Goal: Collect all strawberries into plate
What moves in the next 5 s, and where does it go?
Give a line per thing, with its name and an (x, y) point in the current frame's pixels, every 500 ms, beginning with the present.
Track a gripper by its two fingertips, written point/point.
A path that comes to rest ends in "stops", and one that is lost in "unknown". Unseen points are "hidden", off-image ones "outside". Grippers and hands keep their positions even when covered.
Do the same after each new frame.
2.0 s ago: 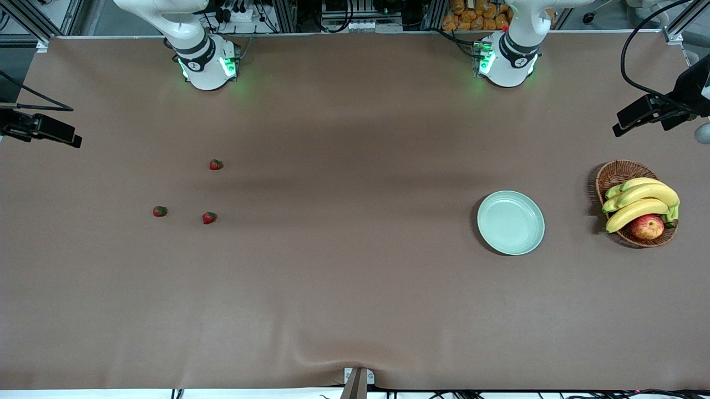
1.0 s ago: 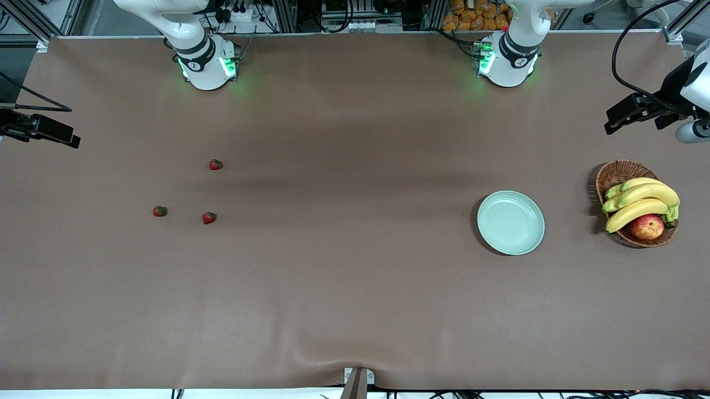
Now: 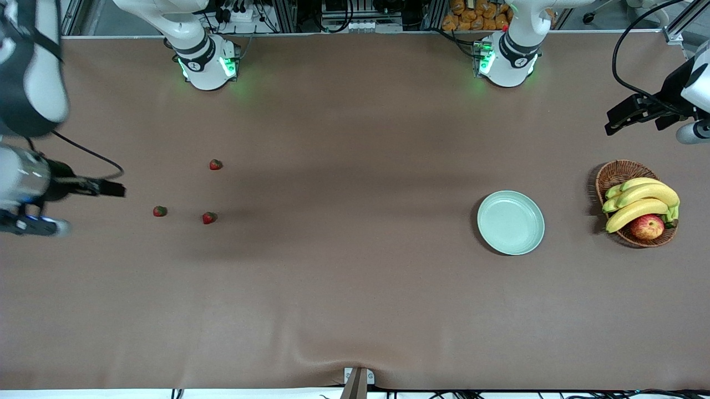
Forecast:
red strawberry: (209, 218) (209, 218) hidden hidden hidden hidden hidden (269, 227) (302, 215) (335, 203) (347, 198)
robot's left gripper: (609, 132)/(655, 126) (607, 134)/(653, 128) (603, 136)/(649, 131) (602, 138)/(648, 132) stops
robot's right gripper: (86, 189)/(125, 193) (156, 208)/(189, 209) (183, 210)/(213, 209) (190, 219)/(218, 218) (197, 215)/(220, 214) (202, 214)/(217, 214) (205, 225)/(215, 225) (284, 217)/(293, 216) (346, 191)/(356, 189) (340, 196)/(357, 192) (288, 212)/(312, 211)

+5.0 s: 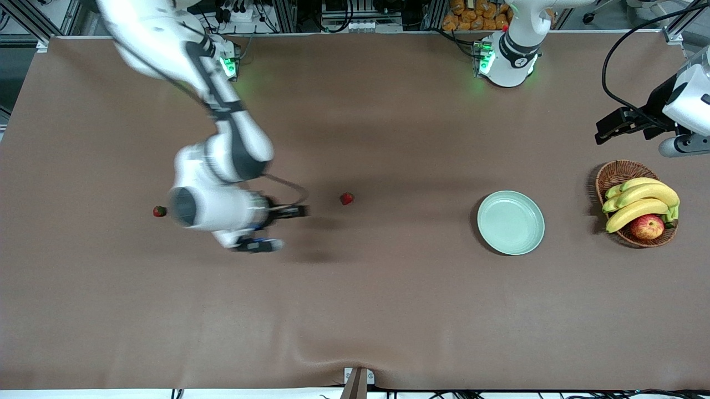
red strawberry: hidden (215, 165) (215, 165) (215, 165) (215, 165) hidden hidden hidden hidden (317, 196) (322, 200)
robot's right gripper: (286, 212)/(310, 211) (170, 208)/(202, 207) (175, 185)/(203, 184) (187, 173)/(214, 173) (194, 165)/(219, 164) (204, 162)/(222, 161) (209, 161)/(219, 160) (209, 167)/(218, 166) (233, 195)/(243, 194) (299, 191)/(307, 189) (319, 194)/(328, 192)

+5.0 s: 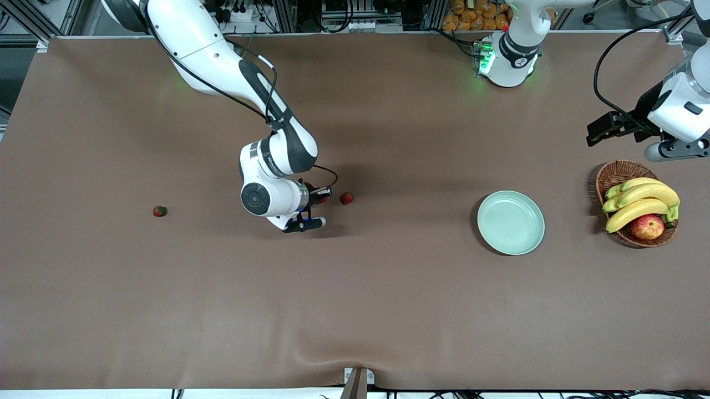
robot's left gripper: (590, 143)/(634, 138) (590, 143)/(634, 139) (541, 159)/(583, 154) (410, 196)/(445, 186) (348, 214)/(377, 205) (340, 211)/(366, 203) (337, 203)/(359, 196) (346, 199)/(357, 196) (380, 201)/(390, 197) (467, 218)/(478, 215) (524, 234)/(535, 232)
robot's right gripper: (319, 194)/(328, 192) (302, 209)/(326, 205) (211, 226)/(239, 225) (136, 227)/(164, 222) (134, 220)/(161, 215) (143, 213)/(167, 208) (152, 209)/(164, 207) (154, 209)/(162, 207) (159, 218)/(167, 216) (234, 219)/(242, 219) (306, 203)/(314, 204)

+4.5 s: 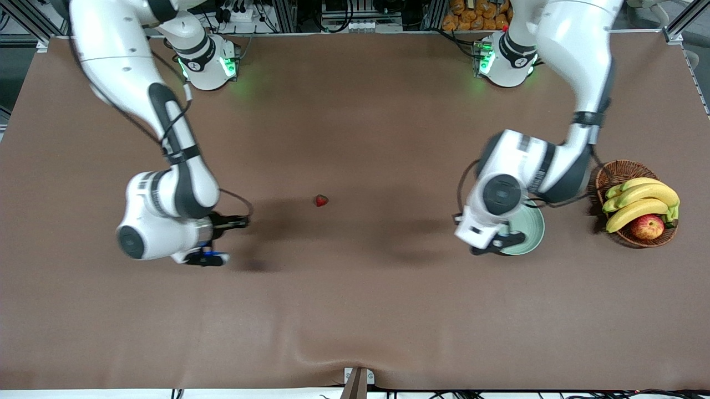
red strawberry: hidden hidden hidden (356, 208) (348, 207) (342, 212) hidden hidden hidden hidden hidden
robot's left gripper: (473, 219)/(484, 216) (526, 234)/(537, 233) (519, 232)/(533, 230) (504, 230)/(536, 227) (417, 220)/(448, 210) (351, 224)/(377, 212) (326, 227)/(348, 215) (324, 218)/(339, 210) (329, 219)/(337, 214) (389, 225)/(399, 220) (466, 217)/(477, 215)
robot's right gripper: (241, 218)/(249, 218) (310, 202)/(318, 204) (345, 197)/(353, 199) (329, 204)/(353, 210) (259, 215)/(285, 226) (154, 200)/(186, 204) (93, 189)/(132, 188) (70, 177)/(109, 176) (40, 162)/(84, 162) (24, 141)/(71, 141) (34, 149)/(79, 147)

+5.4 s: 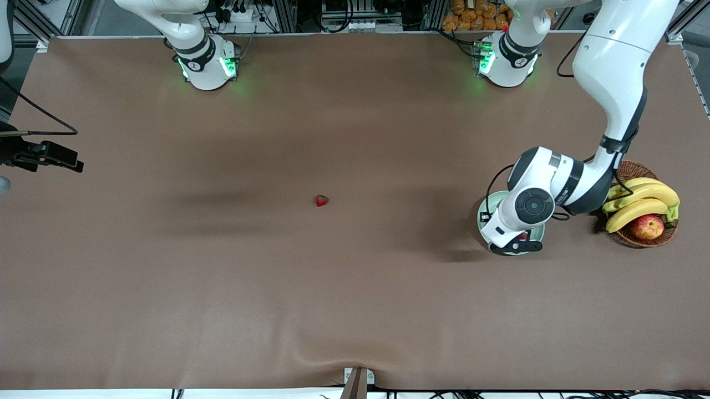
red strawberry: (322, 201) (322, 201) (322, 201) hidden hidden hidden hidden hidden hidden hidden (530, 215)
robot's left gripper: (495, 219)/(506, 219) (463, 219)/(493, 218) (360, 200)/(390, 194) (319, 208)/(345, 201) (313, 208)/(332, 202) (313, 203)/(323, 200) (337, 213)/(347, 209) (444, 218)/(454, 215) (515, 220)/(525, 218) (519, 220)/(551, 214) (568, 176)/(614, 165)
robot's right gripper: (39, 168)/(81, 168) (44, 166)/(86, 166) (37, 142)/(80, 143) (38, 141)/(81, 142) (35, 143)/(79, 144) (37, 146)/(80, 147) (33, 146)/(76, 148) (22, 146)/(67, 148) stops

